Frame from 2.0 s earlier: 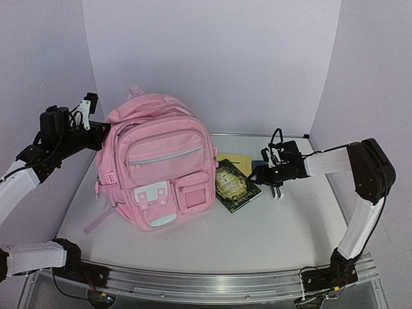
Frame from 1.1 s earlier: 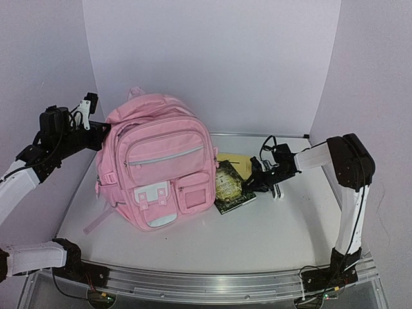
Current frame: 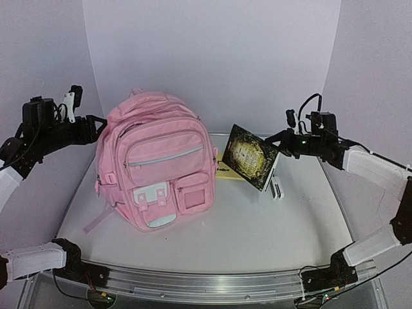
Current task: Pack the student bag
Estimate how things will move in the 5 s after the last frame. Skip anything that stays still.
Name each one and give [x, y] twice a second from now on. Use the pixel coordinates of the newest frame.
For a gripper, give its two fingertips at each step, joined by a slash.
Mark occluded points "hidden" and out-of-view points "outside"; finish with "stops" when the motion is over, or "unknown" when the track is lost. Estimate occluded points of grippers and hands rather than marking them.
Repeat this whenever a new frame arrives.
dark green illustrated book: [250, 157] [256, 132] [220, 106] [211, 108] [201, 111] [189, 107] [165, 72] [145, 58] [141, 65] [135, 72] [132, 76]
left gripper: [107, 122]/[105, 120] [122, 93]/[120, 90] [170, 95]/[169, 93] [170, 98]/[169, 96] [170, 100]/[169, 99] [166, 100]/[165, 98] [143, 71]/[142, 70] [125, 59]/[125, 58] [123, 65]/[122, 65] [116, 71]/[116, 71] [112, 75]/[112, 75]
right gripper: [264, 140]/[266, 142] [275, 115]/[276, 117] [254, 89]/[255, 91] [247, 90]/[248, 92] [240, 91]/[241, 93] [239, 88]/[238, 92] [231, 104]/[229, 108] [206, 125]/[206, 128] [192, 120]/[191, 124] [182, 119]/[181, 122] [180, 123]/[179, 125]

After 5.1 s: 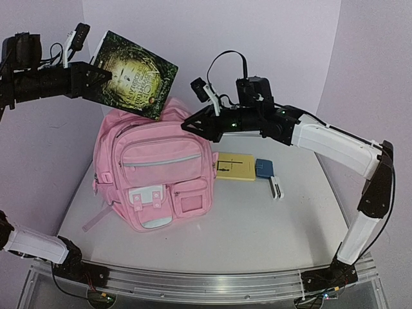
dark green illustrated book: [131, 76] [133, 78] [138, 82] [136, 90] [133, 90] [130, 93] [133, 106] [140, 116] [134, 123] hidden hidden
left gripper: [112, 76]/[111, 75] [113, 78]/[113, 78] [113, 81]/[113, 80] [113, 87]/[113, 86] [113, 86]/[112, 86] [114, 89]/[113, 89] [117, 103]/[116, 102] [121, 115]/[121, 114] [111, 126]/[111, 124] [112, 134]/[112, 131] [119, 141]/[120, 137]
right gripper: [182, 125]/[181, 127] [186, 134]/[186, 138] [187, 139]/[188, 142] [189, 140]/[189, 143] [189, 142]/[190, 145] [189, 148]/[190, 151] [188, 154]/[189, 158] [188, 154]/[189, 158] [187, 154]/[188, 157] [186, 152]/[187, 156] [186, 150]/[187, 154]

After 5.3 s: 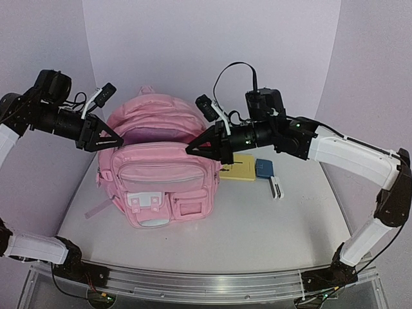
left gripper: [122, 144]/[124, 140] [125, 129]/[126, 125] [122, 97]/[123, 93] [120, 104]/[121, 102] [120, 106]/[120, 104] [119, 106]/[120, 103] [119, 105]/[120, 102] [123, 91]/[124, 88] [131, 89]/[131, 86] [130, 92]/[130, 89] [125, 95]/[125, 92]
right gripper: [185, 149]/[187, 153] [194, 134]/[186, 143] [212, 109]/[211, 113] [239, 143]/[239, 146] [249, 159]/[248, 163] [251, 169]/[249, 173] [251, 172]/[249, 175] [253, 163]/[251, 166] [243, 146]/[242, 149] [230, 154]/[230, 157] [223, 155]/[224, 160]

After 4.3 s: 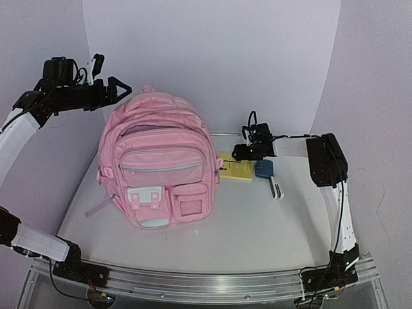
pink backpack: [158, 160] [158, 160] [158, 161] [154, 164] [151, 167] [151, 167] [139, 164] [122, 159] stops
yellow book: [228, 166] [228, 171] [229, 180] [230, 195] [231, 209] stops
left gripper: [131, 91]/[131, 88] [127, 94]/[127, 91] [123, 98]/[123, 95] [116, 101]/[117, 97] [112, 99]/[113, 95] [119, 91]/[120, 87] [124, 84]/[124, 81] [127, 79]/[128, 76] [145, 77]/[145, 73] [203, 111]/[204, 107] [225, 176]/[226, 172]
right gripper: [233, 153]/[232, 156] [225, 155]/[226, 159] [224, 162]/[225, 167] [231, 180]/[232, 184] [233, 190]/[232, 194] [219, 208]/[218, 212] [185, 216]/[184, 220] [143, 214]/[142, 217] [155, 210]/[154, 213] [208, 189]/[207, 193] [253, 195]/[251, 199]

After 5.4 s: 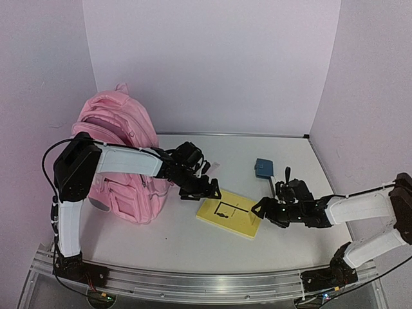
yellow book: [230, 212] [230, 212] [230, 209] [232, 204] [235, 196] [237, 190] [236, 190] [236, 189] [230, 190] [228, 186] [230, 171]
left gripper: [220, 198]/[221, 194] [216, 201]/[217, 197] [214, 197]/[215, 194] [218, 191]/[221, 188] [228, 187]/[234, 182] [237, 183]/[245, 177] [241, 178]/[244, 174] [241, 175]/[242, 172] [240, 178]/[241, 175] [233, 174]/[232, 172] [226, 162]/[225, 160]
right gripper: [253, 207]/[251, 211] [253, 210]/[251, 213] [254, 209]/[252, 212] [252, 207]/[250, 210] [245, 205]/[243, 208] [241, 204]/[239, 207] [240, 205]/[238, 207] [242, 205]/[241, 208] [241, 205]/[239, 208] [249, 192]/[247, 195] [265, 166]/[263, 169]

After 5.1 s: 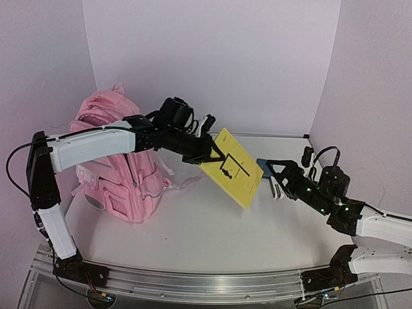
pink backpack: [117, 158] [117, 158] [117, 158] [117, 158] [117, 158] [117, 158] [117, 158] [117, 158] [117, 158] [130, 154] [149, 149]
yellow book: [231, 168] [224, 119] [217, 119] [212, 124] [215, 127] [217, 127] [224, 134] [231, 142] [232, 145] [235, 144] [239, 142]
left gripper: [225, 159]/[224, 157] [208, 111]/[208, 110] [200, 110]/[199, 109] [195, 114]/[194, 113] [196, 116]/[196, 115] [196, 115]/[196, 113] [162, 106]/[158, 104] [122, 95]/[114, 94] [123, 108]/[116, 106] [139, 107]/[135, 105] [161, 99]/[159, 97]
right gripper: [268, 160]/[266, 164] [259, 159]/[256, 163] [254, 147]/[253, 155] [252, 137]/[251, 145] [245, 135]/[242, 139] [246, 126]/[244, 130] [249, 131]/[247, 134] [252, 138]/[250, 141] [253, 141]/[251, 143] [256, 140]/[255, 143] [260, 139]/[259, 142]

